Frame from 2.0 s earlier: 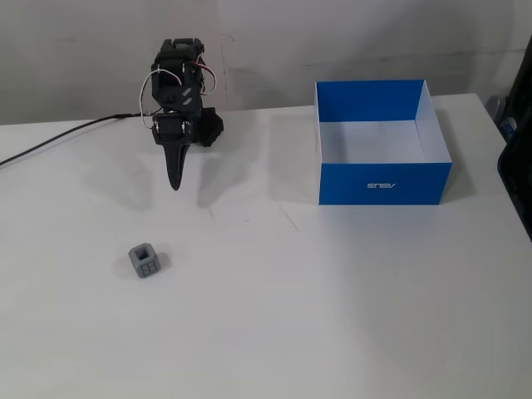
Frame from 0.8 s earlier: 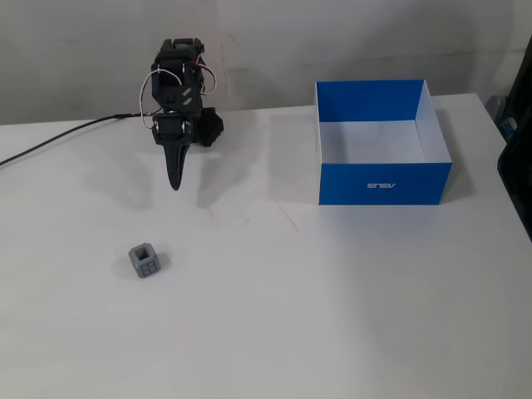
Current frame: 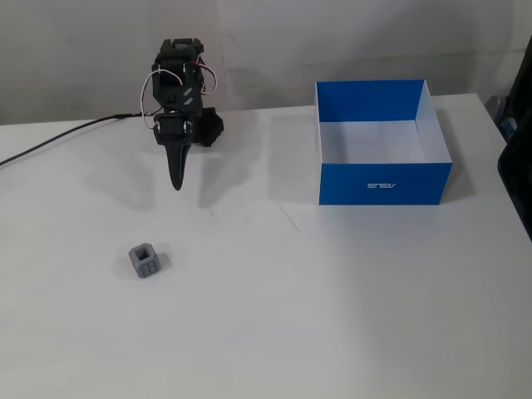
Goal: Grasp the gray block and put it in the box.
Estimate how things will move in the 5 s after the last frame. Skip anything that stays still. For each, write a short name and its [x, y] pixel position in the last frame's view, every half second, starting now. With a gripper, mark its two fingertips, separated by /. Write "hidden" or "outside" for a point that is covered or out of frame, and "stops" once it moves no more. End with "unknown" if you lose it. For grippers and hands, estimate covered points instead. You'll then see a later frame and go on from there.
black robot gripper: [178, 188]/[178, 190] [172, 189]/[172, 190] [165, 190]/[164, 192] [152, 188]/[152, 190] [138, 200]/[138, 202] [141, 218]/[140, 219] [144, 229]/[143, 231] [135, 239]/[135, 244] [140, 243]/[144, 260] [144, 250]/[149, 270] [147, 248]/[152, 266]

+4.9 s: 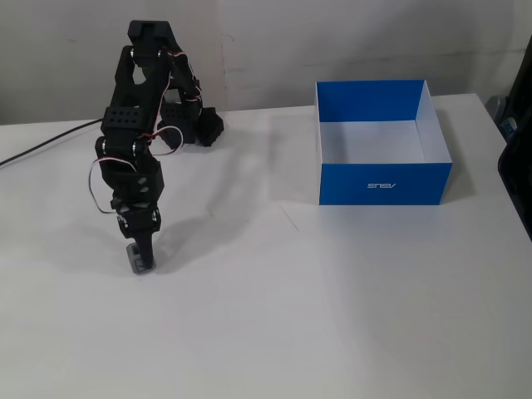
gray block: [141, 257] [157, 246] [210, 218] [287, 180] [355, 142] [365, 122] [370, 146] [372, 136] stops
black robot gripper: [144, 250]/[149, 268] [161, 240]/[165, 257] [210, 212]/[220, 228] [280, 174]/[300, 186] [342, 137]/[369, 144] [353, 120]/[379, 121] [359, 115]/[401, 106] [353, 129]/[362, 128] [293, 157]/[298, 158] [221, 168]/[222, 169] [191, 176]/[191, 178]

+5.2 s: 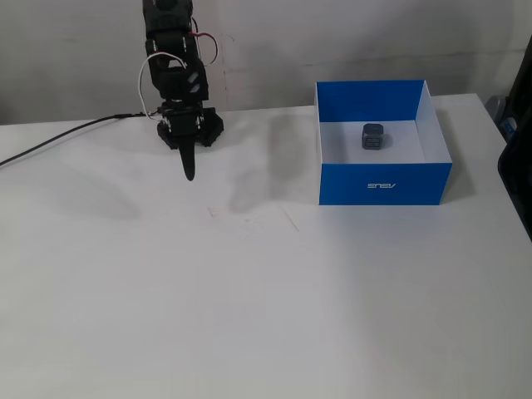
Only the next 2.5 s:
black robot gripper: [190, 179]/[190, 180] [190, 191]/[190, 192] [188, 192]/[188, 193] [184, 188]/[184, 190] [181, 188]/[181, 190] [180, 188]/[180, 190]

